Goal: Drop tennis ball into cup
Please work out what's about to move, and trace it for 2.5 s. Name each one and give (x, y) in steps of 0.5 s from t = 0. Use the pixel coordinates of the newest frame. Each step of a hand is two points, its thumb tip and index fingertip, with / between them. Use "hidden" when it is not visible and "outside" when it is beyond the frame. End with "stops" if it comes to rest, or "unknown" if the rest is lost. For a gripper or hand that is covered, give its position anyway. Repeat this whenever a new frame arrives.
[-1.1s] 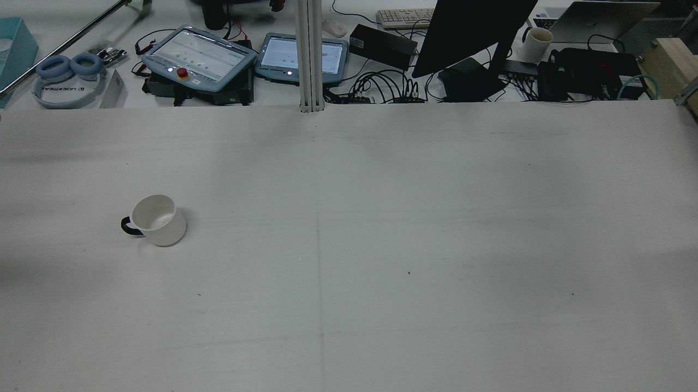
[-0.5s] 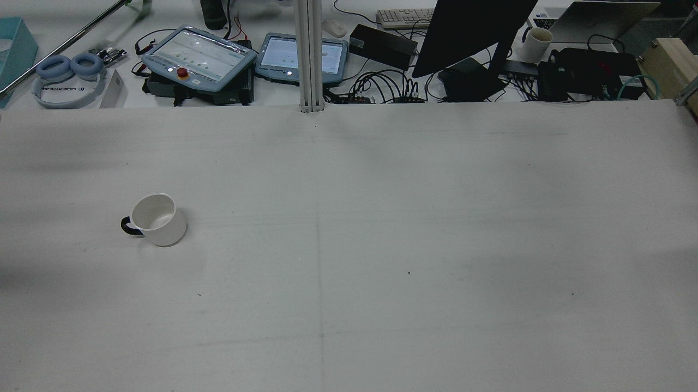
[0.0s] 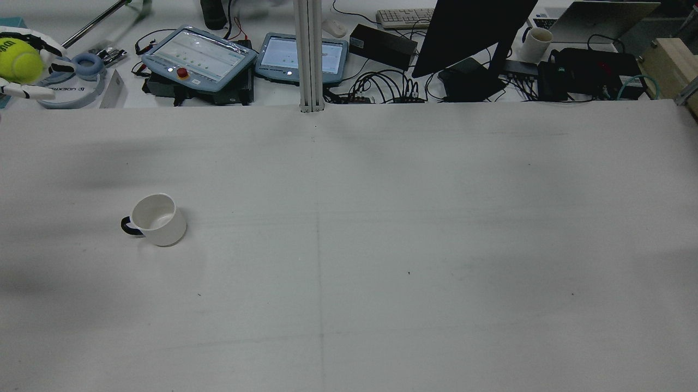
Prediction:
yellow tennis ball: (17, 61) (46, 82) (79, 138) (101, 164) (121, 168) (140, 183)
five-fingered robot hand: (53, 95)/(73, 69) (79, 113)/(98, 75) (105, 161)/(130, 128) (124, 184)/(151, 154) (144, 189)/(171, 144) (149, 192)/(169, 126)

